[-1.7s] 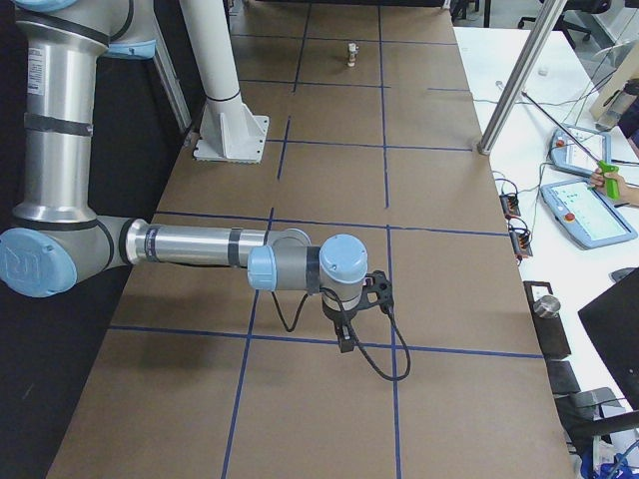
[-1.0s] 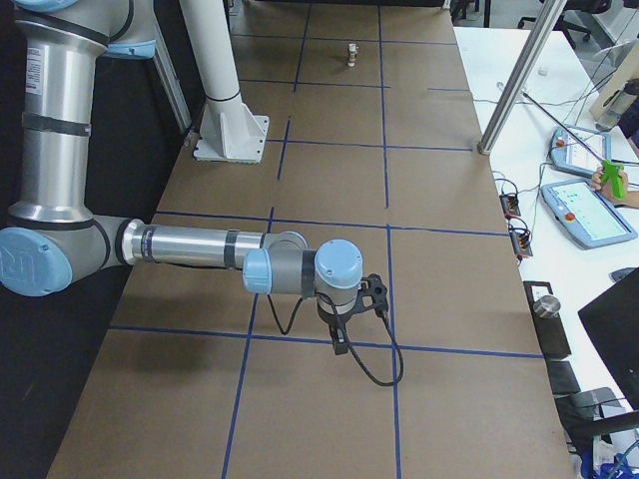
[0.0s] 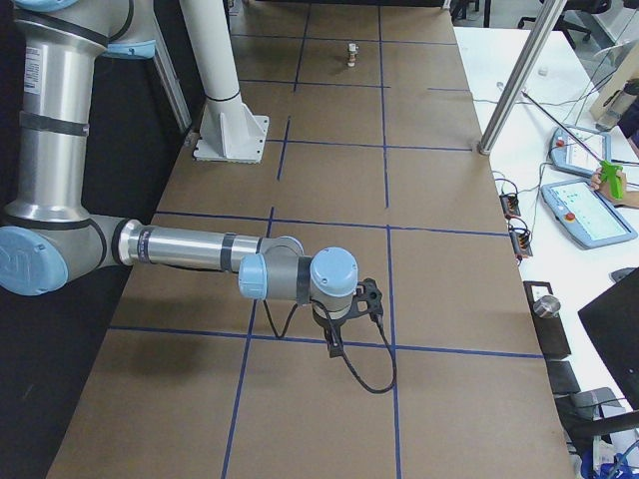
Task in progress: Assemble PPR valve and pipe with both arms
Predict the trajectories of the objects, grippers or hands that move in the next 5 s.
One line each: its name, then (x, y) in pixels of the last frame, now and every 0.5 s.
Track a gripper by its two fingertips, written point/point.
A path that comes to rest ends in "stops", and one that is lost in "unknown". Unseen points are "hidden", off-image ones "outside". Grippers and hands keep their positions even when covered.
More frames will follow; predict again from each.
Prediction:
white PPR valve: (351, 55) (351, 55) (351, 55) (351, 55) (351, 55) (351, 55) (352, 55) (352, 54) (354, 55) (359, 66) (355, 104)
robot's left gripper: outside/(344, 2) (349, 4)/(348, 11) (352, 26)/(353, 33) (352, 38)/(353, 47) (350, 45)/(350, 54) (351, 46)/(351, 54) (352, 46)/(352, 54) (352, 49)/(352, 53) (354, 48)/(354, 52) (358, 61)/(359, 64) (352, 100)/(352, 104)

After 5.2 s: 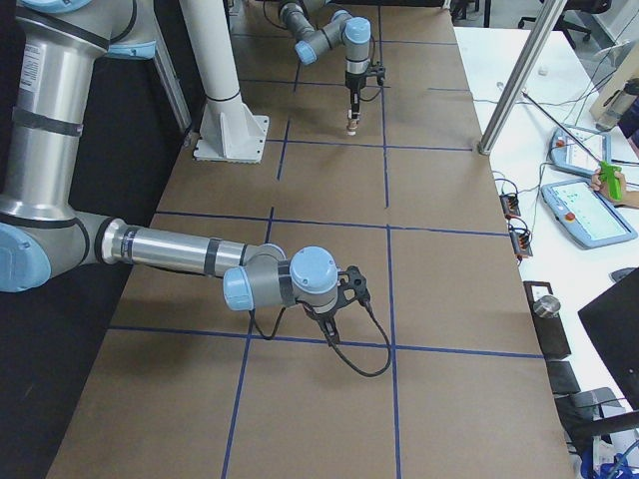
white PPR valve: (352, 123) (351, 127) (349, 132) stops
small metal pipe fitting: (333, 272) (333, 272) (333, 272) (333, 272) hidden hidden hidden (333, 272) (333, 272) (334, 263) (336, 218)
robot's left gripper: (354, 113)/(355, 118) (350, 126)/(350, 131) (350, 127)/(350, 132) (349, 127)/(349, 133) (349, 122)/(349, 135) (348, 109)/(349, 122) (344, 95)/(345, 106) stops
robot's right gripper: (319, 303)/(331, 336) (319, 302)/(332, 334) (319, 303)/(332, 335) (319, 303)/(332, 335) (319, 302)/(332, 334) (327, 278)/(334, 308) (329, 258)/(335, 285) (327, 253)/(333, 279) (329, 257)/(334, 281) (330, 267)/(333, 282) (334, 257)/(336, 265)

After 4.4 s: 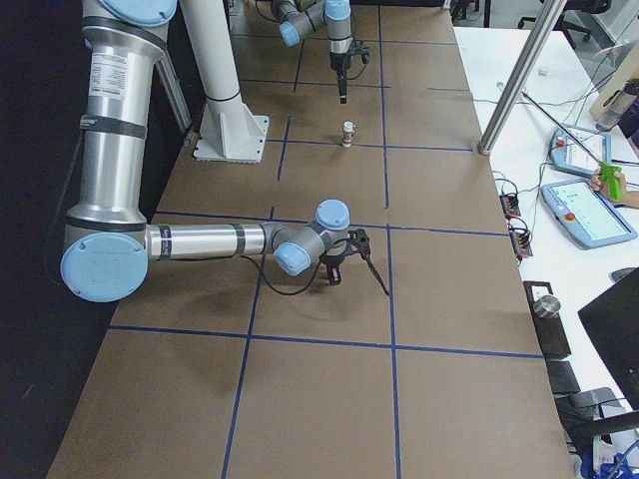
small metal pipe fitting: (333, 272) (336, 227) (338, 182) (340, 146) (343, 132) (346, 118) (347, 113) (347, 115) stops
robot's left gripper: (343, 94)/(344, 104) (343, 93)/(344, 104) (340, 87)/(341, 97) (338, 79)/(338, 89) stops
robot's right gripper: (329, 265)/(333, 283) (332, 264)/(334, 271) (338, 212)/(339, 219) (341, 136)/(340, 142) (344, 109)/(341, 114) (349, 109)/(346, 114) (351, 114)/(348, 119) (351, 117)/(348, 121) stops

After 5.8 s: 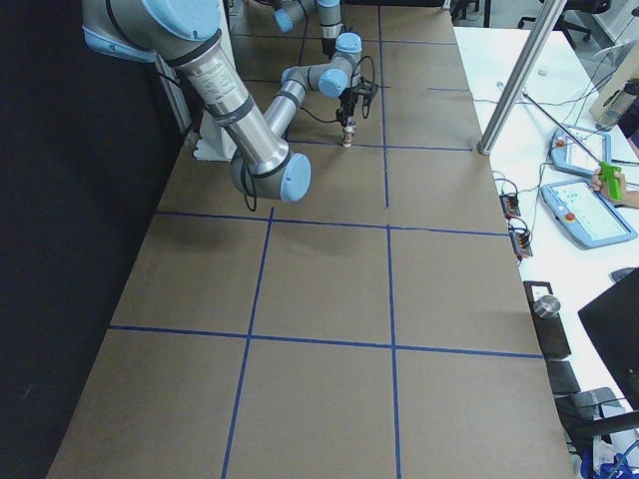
robot's left gripper: (335, 78)/(335, 88) (337, 76)/(336, 86) (344, 62)/(341, 72) (350, 34)/(345, 43) (358, 6)/(351, 13) outside/(349, 1) outside outside outside stops
robot's right gripper: (350, 115)/(344, 126) (350, 109)/(339, 126) (341, 144)/(333, 165) (337, 191)/(336, 216) (339, 245)/(344, 274) (336, 281)/(344, 313) (326, 290)/(333, 323) (322, 291)/(328, 324) (321, 289)/(327, 323) (322, 291)/(328, 325) (316, 299)/(321, 334)

